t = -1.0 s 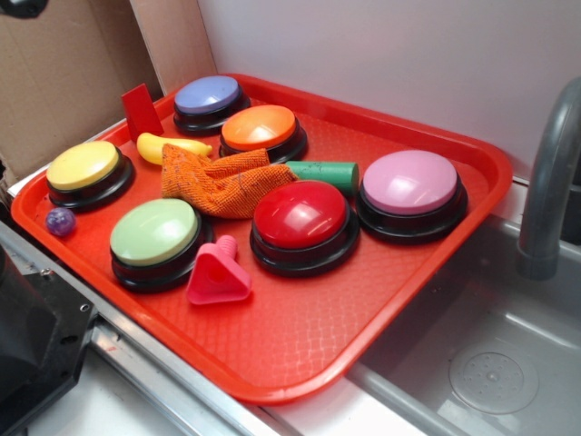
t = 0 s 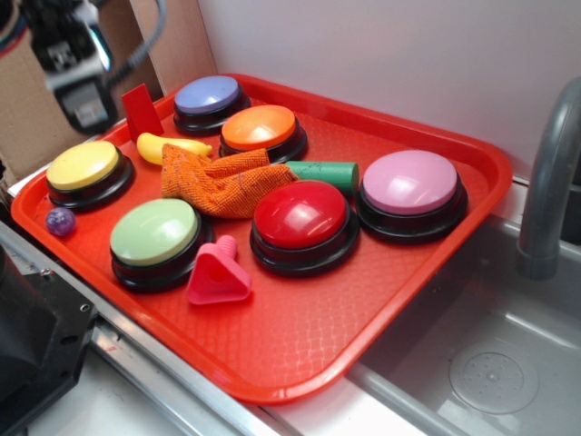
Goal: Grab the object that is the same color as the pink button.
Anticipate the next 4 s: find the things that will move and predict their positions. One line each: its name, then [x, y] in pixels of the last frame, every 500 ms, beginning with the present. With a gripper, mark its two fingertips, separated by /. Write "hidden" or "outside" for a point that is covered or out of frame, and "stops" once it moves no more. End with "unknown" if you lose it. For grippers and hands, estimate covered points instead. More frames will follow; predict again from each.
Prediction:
pink toy screw with triangular head: [219, 272] [219, 272] [219, 272] [219, 272] [219, 272] [212, 276] [191, 260] [151, 162] [80, 66]
black robot gripper: [96, 129]/[98, 91] [173, 227]/[175, 182] [199, 298]/[207, 240] [208, 315]/[214, 254] [216, 320]/[219, 262] [218, 304]/[208, 269] [203, 282]/[188, 253] [177, 169]/[153, 145] [105, 56]/[71, 40]

